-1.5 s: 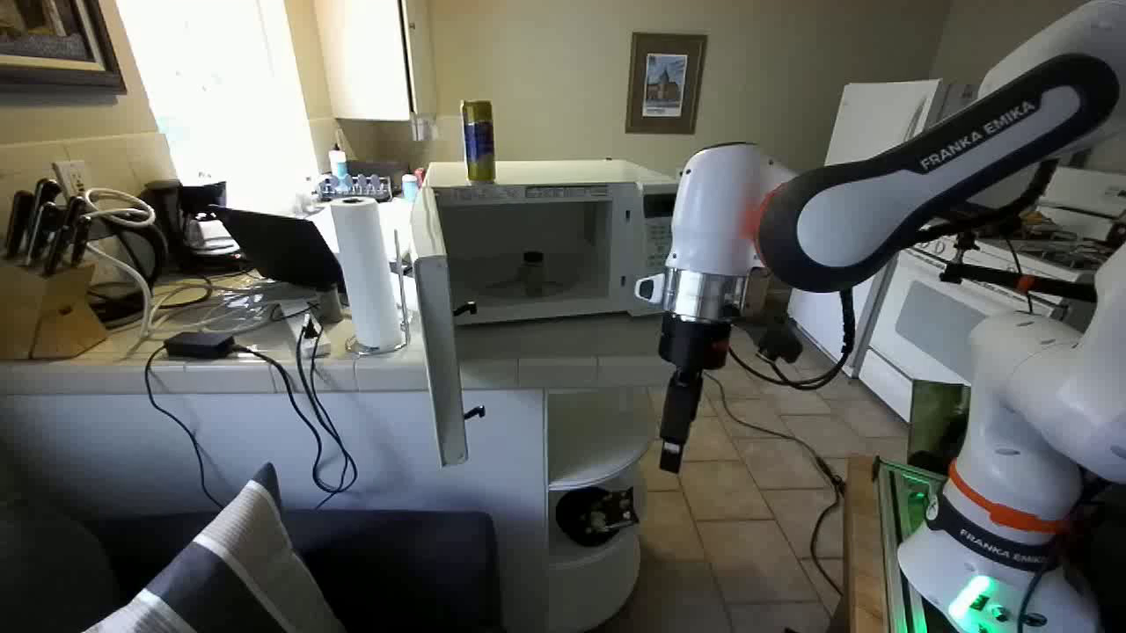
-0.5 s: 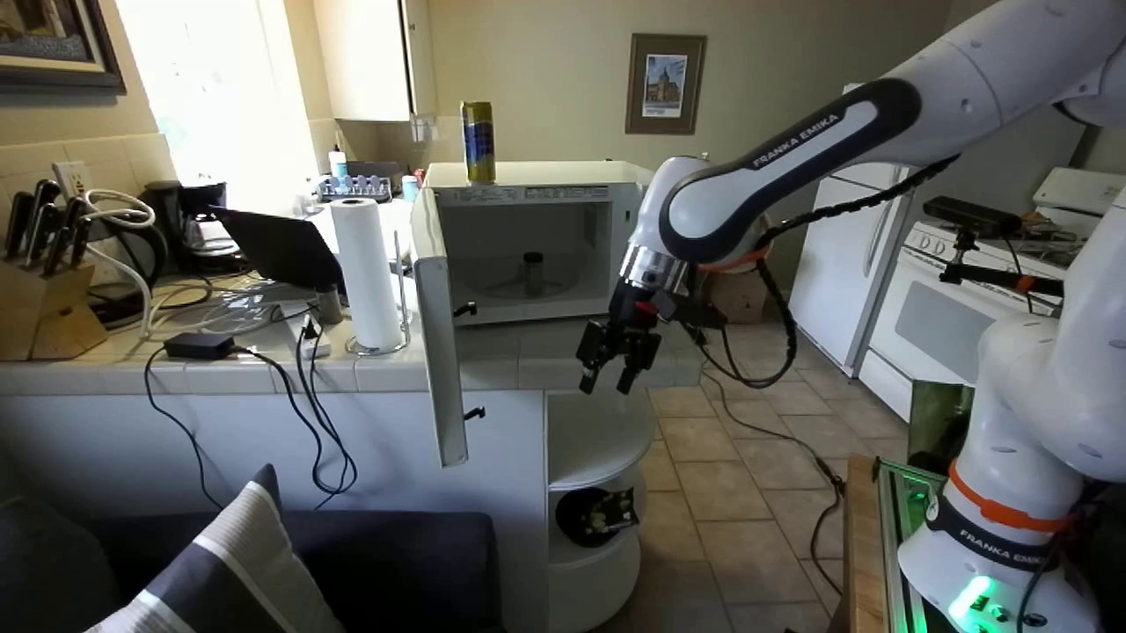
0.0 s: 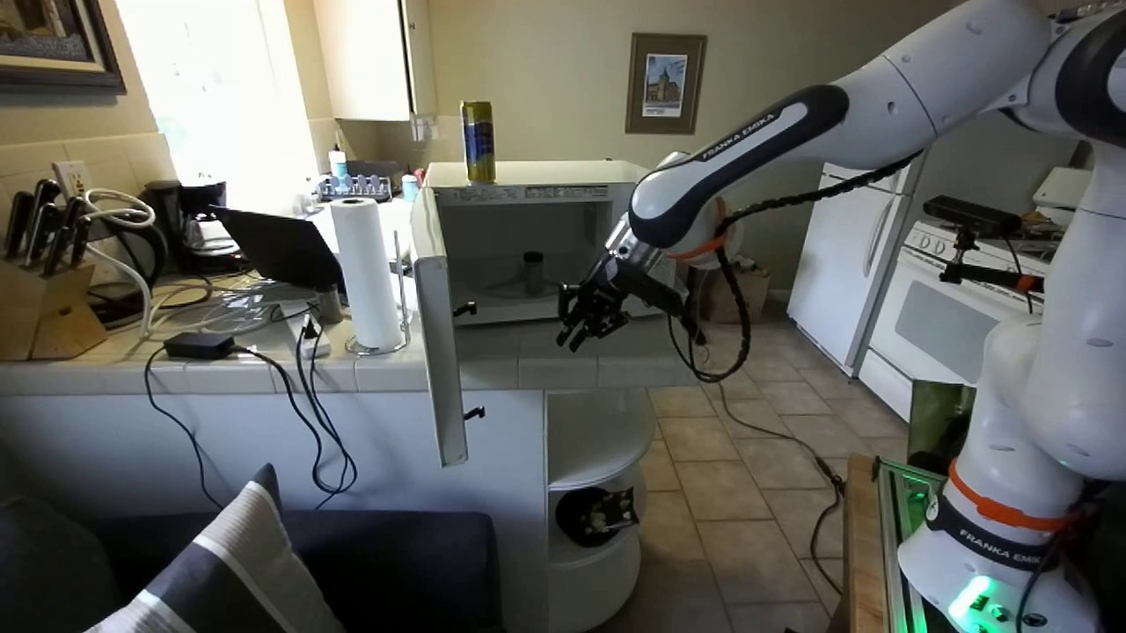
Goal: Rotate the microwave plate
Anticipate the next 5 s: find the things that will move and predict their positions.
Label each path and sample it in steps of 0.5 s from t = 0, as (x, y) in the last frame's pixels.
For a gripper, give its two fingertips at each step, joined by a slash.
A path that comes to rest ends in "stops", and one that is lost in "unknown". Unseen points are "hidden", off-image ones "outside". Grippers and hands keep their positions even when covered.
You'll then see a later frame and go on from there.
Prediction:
gripper: (572, 349)/(560, 344) (555, 299)/(555, 299) (561, 295)/(561, 295) (594, 301)/(594, 301) (579, 285)/(578, 285) (559, 258)/(559, 258) (567, 270)/(567, 270) (572, 273)/(572, 273) (560, 267)/(560, 266) (559, 276)/(558, 276) (560, 282)/(559, 282)

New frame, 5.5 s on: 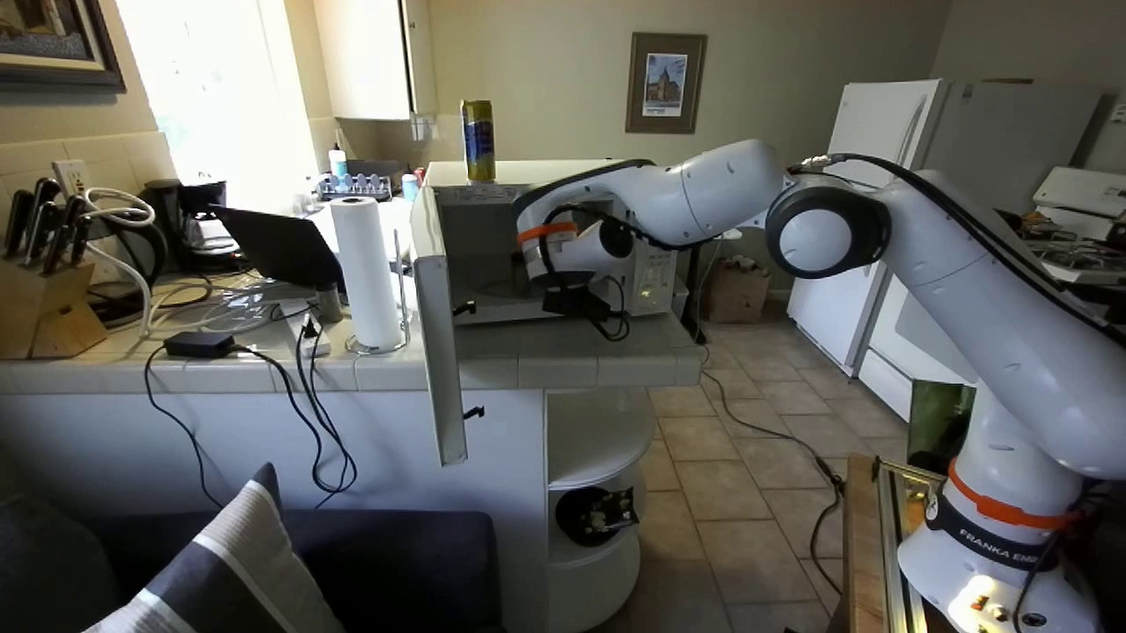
gripper: (551, 285)/(551, 285) (541, 288)/(541, 288) (528, 285)/(528, 285) (527, 279)/(527, 279) (549, 280)/(549, 280) (563, 273)/(562, 273) (558, 276)/(558, 276) (554, 278)/(554, 278) (552, 279)/(551, 279) (539, 283)/(539, 283) (533, 286)/(533, 286)

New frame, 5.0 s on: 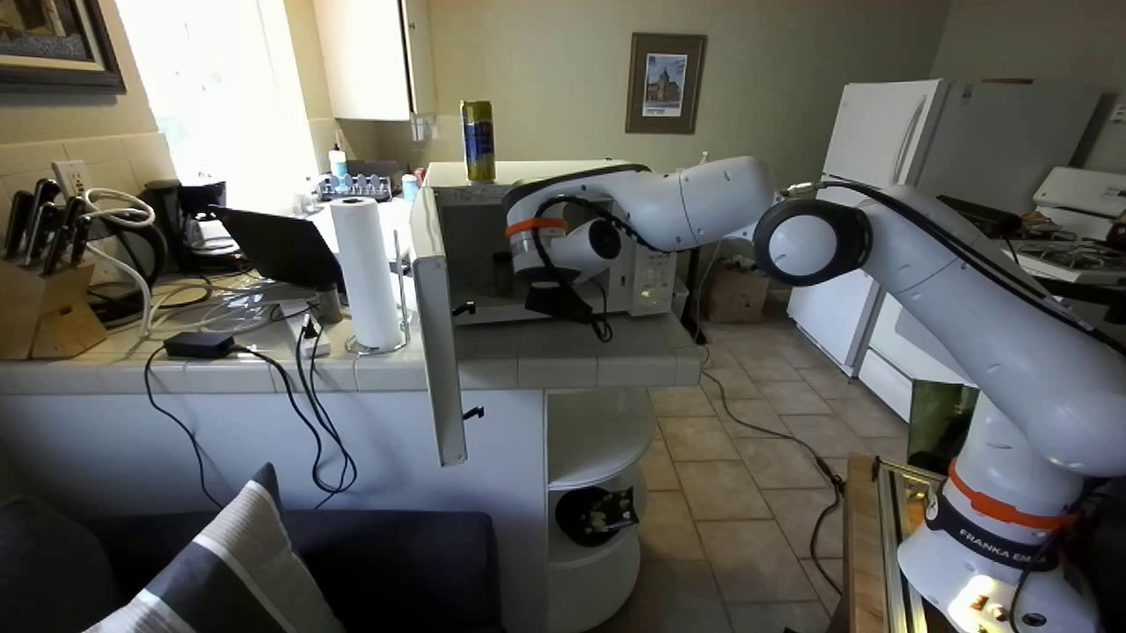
gripper: (533, 286)/(533, 286) (529, 287)/(529, 286) (522, 287)/(522, 287) (515, 286)/(515, 286) (516, 286)/(516, 286) (528, 280)/(528, 280) (543, 271)/(543, 271) (542, 274)/(542, 274) (539, 262)/(539, 262) (540, 275)/(540, 275) (541, 279)/(541, 279)

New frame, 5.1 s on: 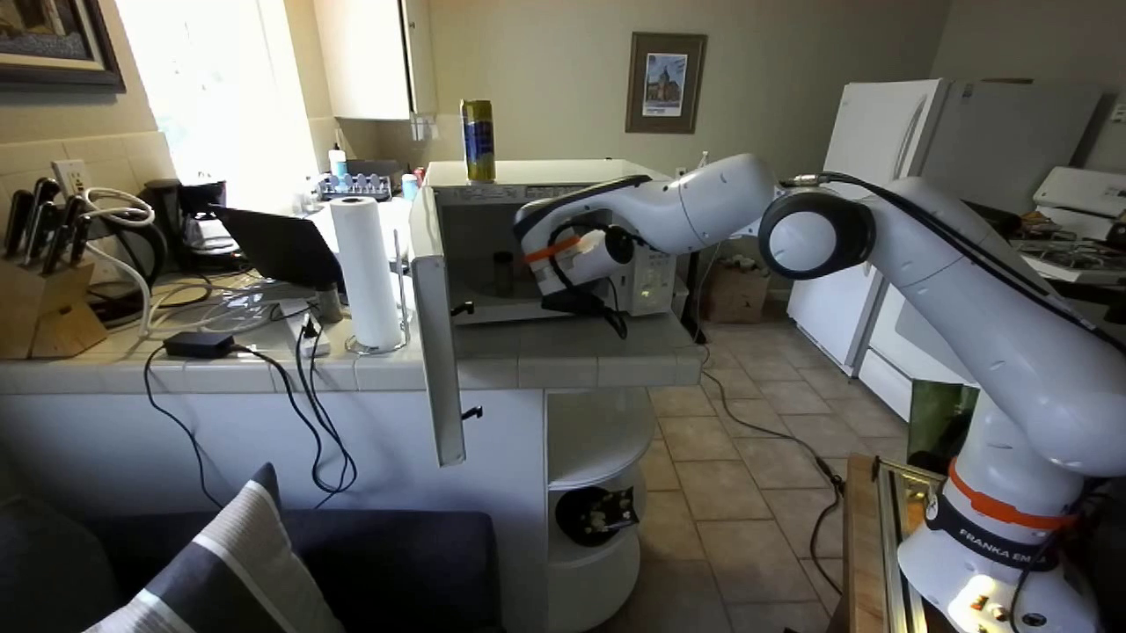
gripper: (541, 279)/(540, 279) (538, 282)/(537, 282) (536, 285)/(535, 285) (527, 288)/(527, 288) (521, 290)/(521, 290) (516, 291)/(515, 291) (512, 290)/(512, 290) (522, 280)/(522, 280) (550, 277)/(550, 277) (559, 271)/(558, 271) (559, 281)/(559, 281)

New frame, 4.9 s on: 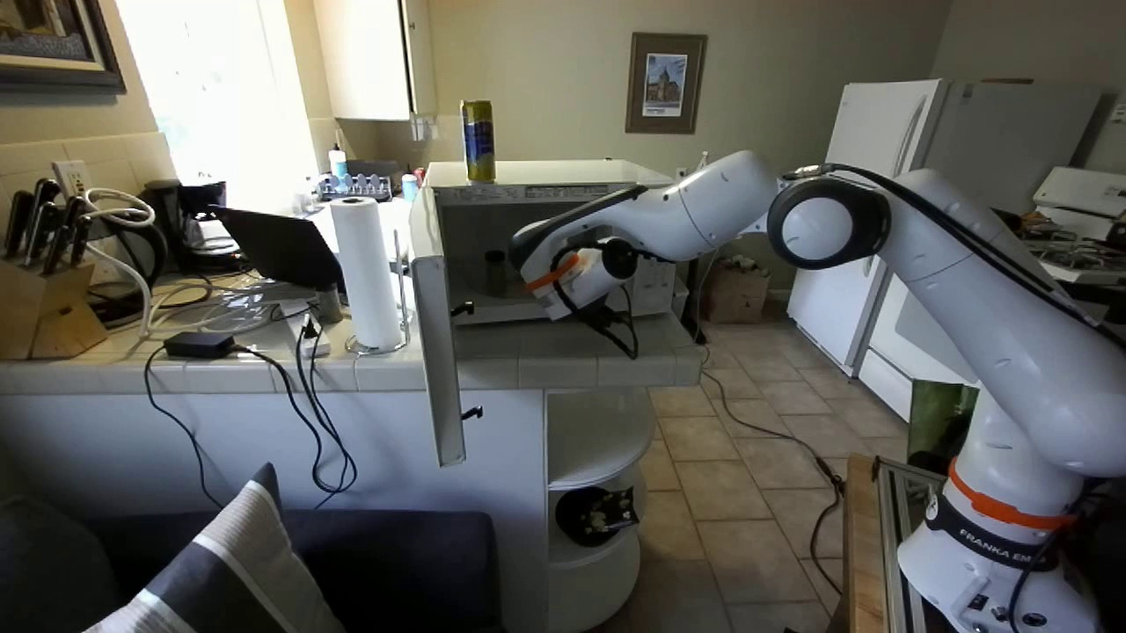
gripper: (560, 280)/(560, 280) (555, 280)/(555, 280) (549, 282)/(549, 282) (546, 283)/(546, 283) (544, 287)/(544, 287) (537, 290)/(537, 290) (532, 290)/(531, 290) (523, 293)/(523, 293) stops

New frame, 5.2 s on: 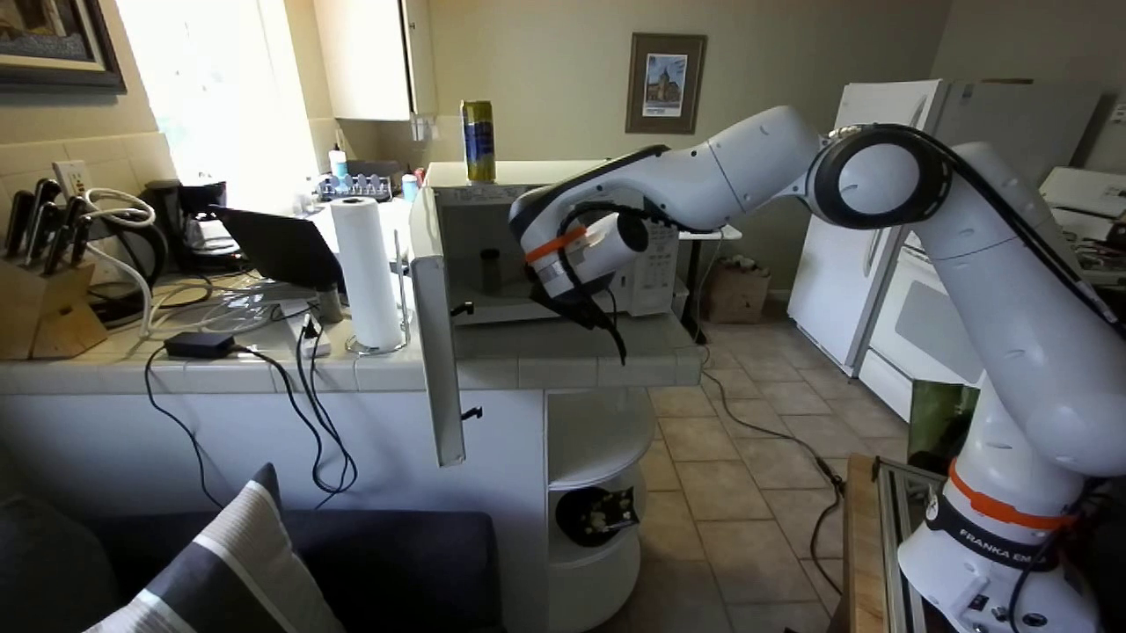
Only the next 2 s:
gripper: (534, 288)/(534, 287) (557, 252)/(544, 248) (611, 253)/(575, 248) (631, 235)/(591, 230) (639, 201)/(600, 198)

